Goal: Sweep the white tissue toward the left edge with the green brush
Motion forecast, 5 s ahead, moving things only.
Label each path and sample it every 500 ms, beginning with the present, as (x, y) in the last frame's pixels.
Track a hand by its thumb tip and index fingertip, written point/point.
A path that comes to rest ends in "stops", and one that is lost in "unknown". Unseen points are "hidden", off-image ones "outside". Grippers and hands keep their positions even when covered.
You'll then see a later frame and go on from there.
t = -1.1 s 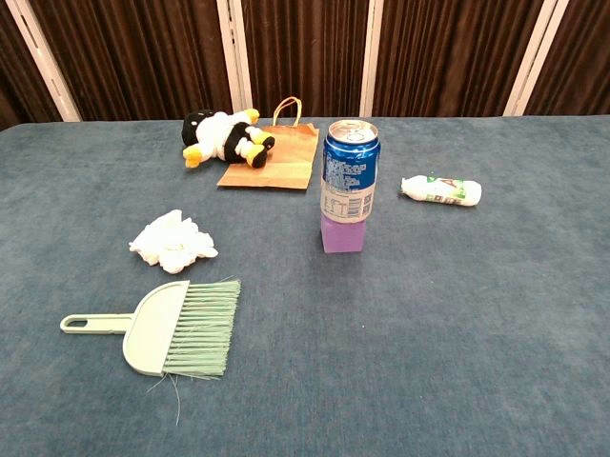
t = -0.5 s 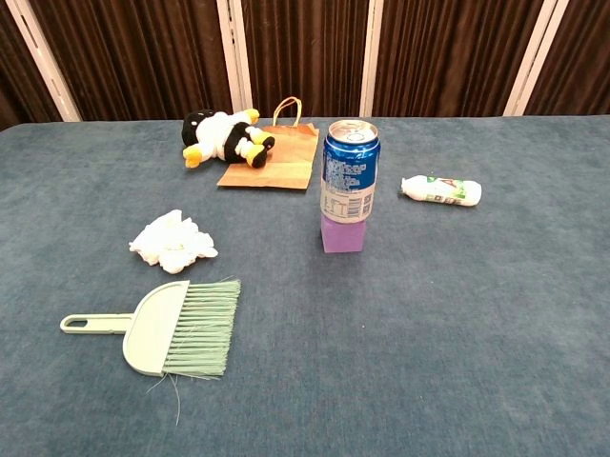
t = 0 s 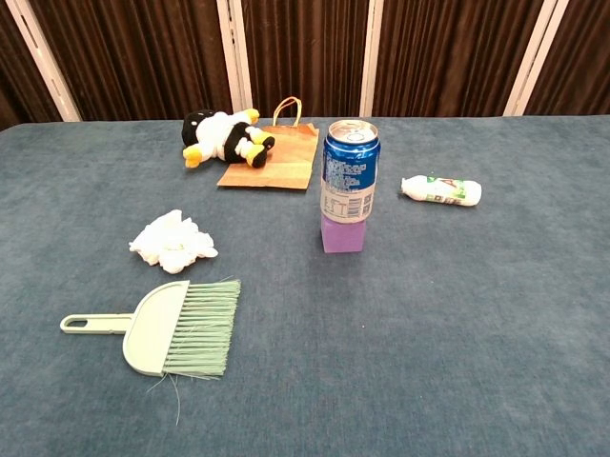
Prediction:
green hand brush: (166, 328) (166, 328) (166, 328) (166, 328) (166, 329) (172, 316) (194, 276) (237, 227) (214, 235) (118, 189) (108, 173)
crumpled white tissue: (173, 243) (173, 243) (173, 243) (173, 243) (173, 243) (173, 243) (173, 243) (173, 243) (167, 242) (148, 241) (144, 244)
robot hand with orange fingertips: outside (0, 250)/(2, 220) (40, 280)/(48, 251) (108, 329)/(124, 303) (114, 339)/(127, 314) (120, 320)/(130, 297) (140, 265)/(150, 245) (188, 213)/(197, 197) (171, 222)/(179, 207) (68, 180)/(77, 165) (57, 161)/(65, 144)

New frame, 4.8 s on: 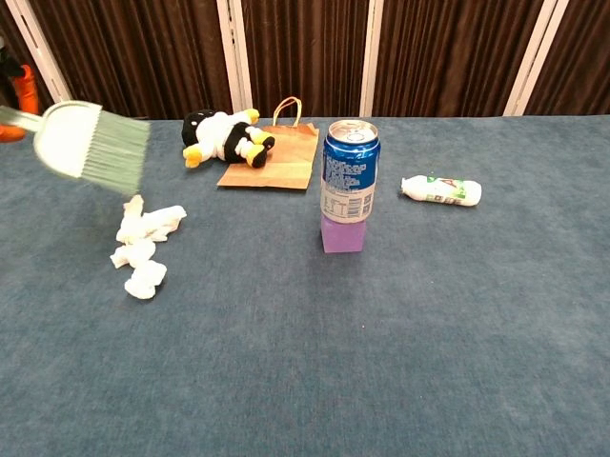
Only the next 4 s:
green hand brush: (76, 142) (157, 220) (120, 226) (44, 159) (124, 206) (92, 221) (39, 171) (29, 186) (59, 266)
crumpled white tissue: (144, 244) (144, 244) (130, 239) (118, 235) (117, 235) (108, 234) (103, 232) stops
robot hand with orange fingertips: (23, 132)/(30, 115) (108, 204)/(118, 188) (70, 211)/(79, 195) outside (97, 210)/(106, 193) (43, 214)/(50, 198) outside outside (0, 261)/(13, 236)

